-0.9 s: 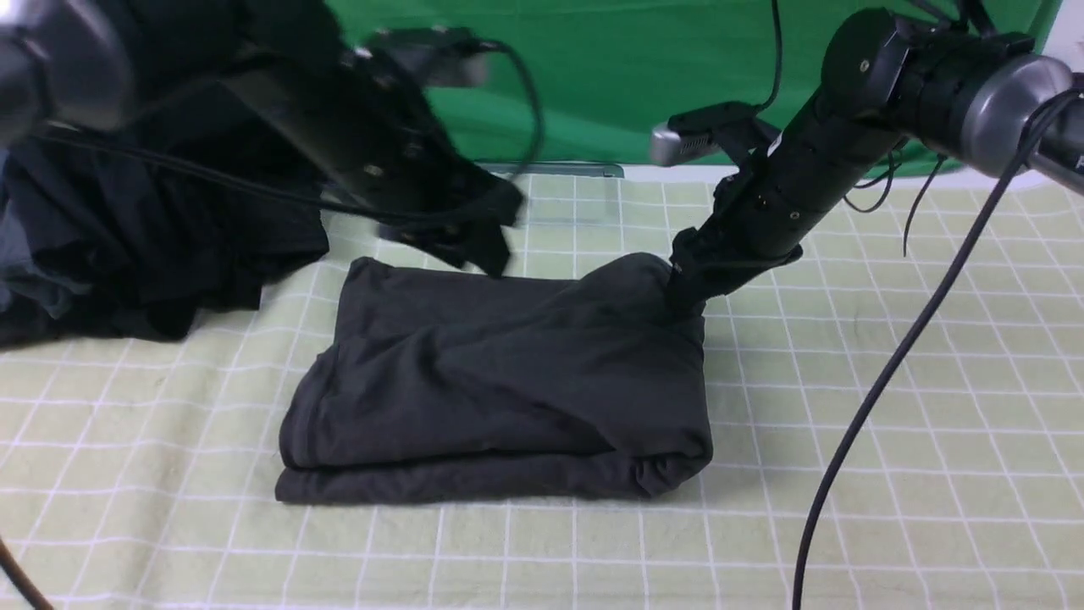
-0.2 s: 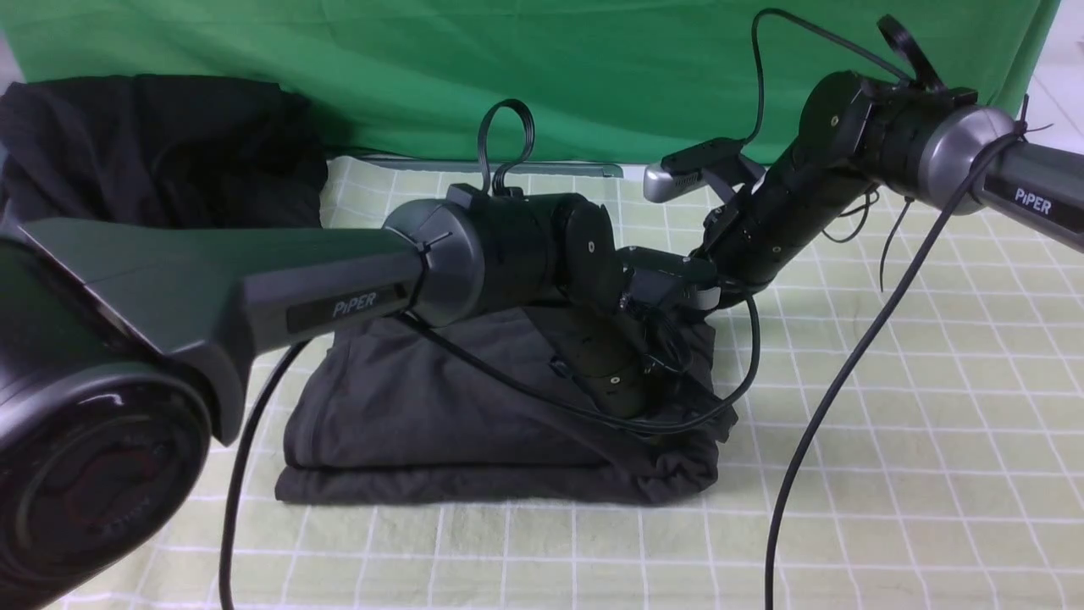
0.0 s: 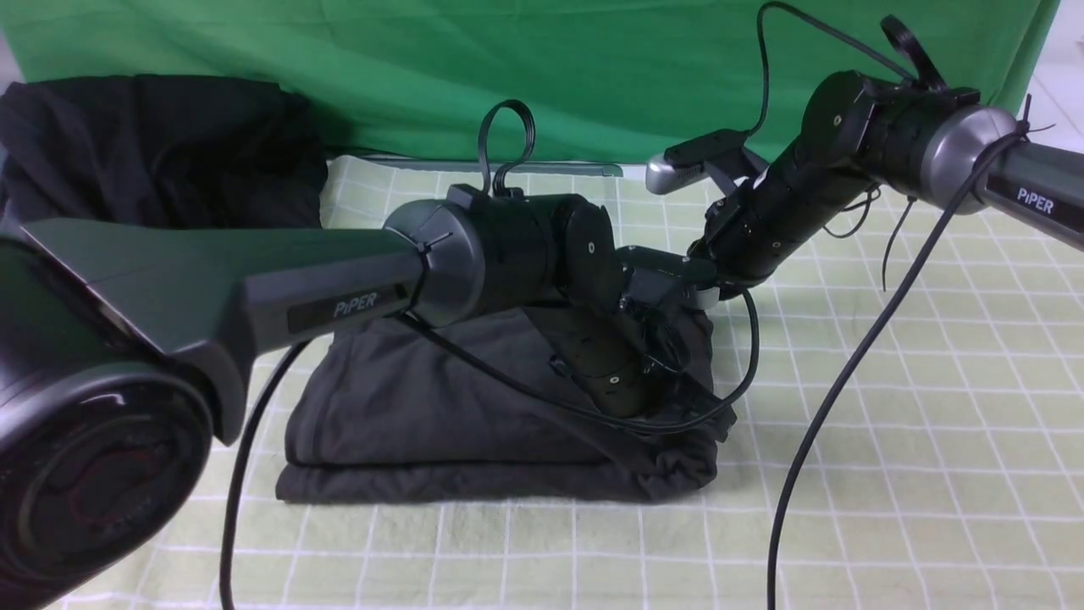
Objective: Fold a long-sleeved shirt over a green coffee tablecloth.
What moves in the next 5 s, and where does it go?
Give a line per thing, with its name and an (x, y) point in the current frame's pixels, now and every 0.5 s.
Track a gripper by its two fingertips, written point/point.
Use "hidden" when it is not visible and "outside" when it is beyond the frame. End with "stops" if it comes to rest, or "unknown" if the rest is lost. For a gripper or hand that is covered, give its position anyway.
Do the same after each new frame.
robot's left gripper: (682, 450)/(682, 450) (682, 441)/(683, 441) (579, 313)/(580, 313) (428, 430)/(428, 430) (327, 420)/(328, 420) (306, 362)/(313, 362) (280, 357)/(289, 357) (20, 308)/(21, 308) outside outside outside
robot's right gripper: (686, 300)/(688, 299) (688, 263)/(690, 262) (737, 173)/(769, 166) (678, 349)/(678, 349) (712, 421)/(713, 421) (740, 353)/(740, 353) (800, 233)/(801, 233) outside outside outside outside

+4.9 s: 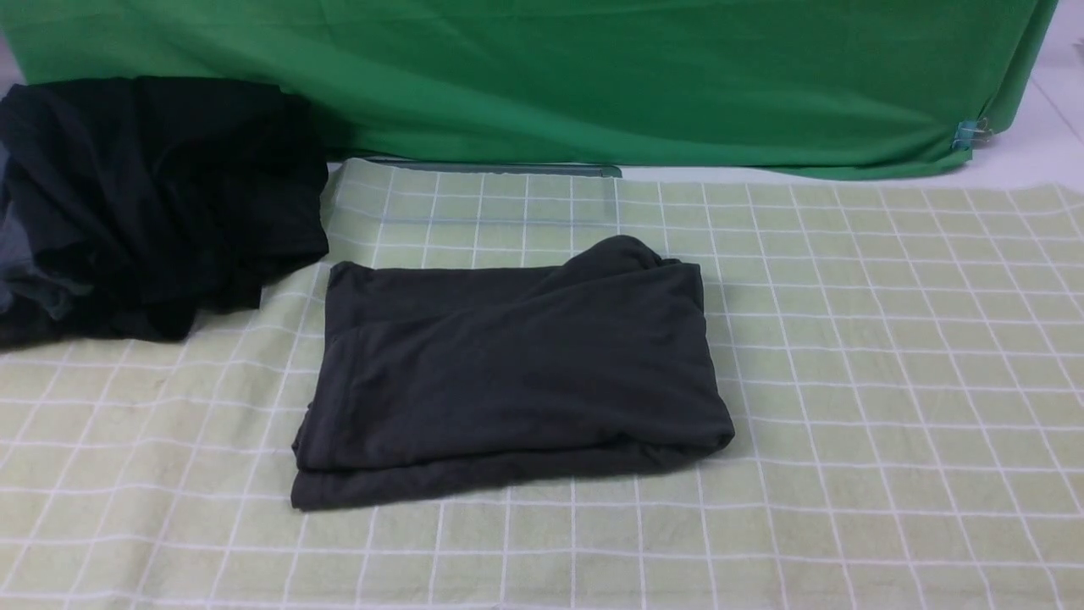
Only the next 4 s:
robot's left gripper: outside outside/(1, 556) (33, 560)/(35, 560) stops

